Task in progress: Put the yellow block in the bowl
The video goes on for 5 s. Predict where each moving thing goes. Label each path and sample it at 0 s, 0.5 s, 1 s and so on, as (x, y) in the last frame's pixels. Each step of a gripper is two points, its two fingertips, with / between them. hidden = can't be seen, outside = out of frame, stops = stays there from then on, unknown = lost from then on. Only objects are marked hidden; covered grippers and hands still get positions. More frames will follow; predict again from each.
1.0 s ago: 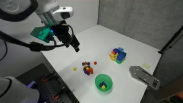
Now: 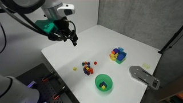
gripper: (75, 46)/(66, 42) (74, 47)/(66, 42) (77, 53)/(69, 48) (78, 57)/(71, 53) (78, 59)/(71, 55) (79, 62)/(73, 58) (78, 67)/(72, 64) (77, 71)/(71, 67) (76, 70)/(74, 68) (80, 65)/(78, 64) (88, 67)/(86, 65)

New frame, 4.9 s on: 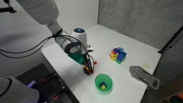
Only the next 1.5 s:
gripper: (85, 65)/(83, 63) (96, 74)/(94, 72) (101, 77)/(96, 72) (90, 68)/(83, 61)

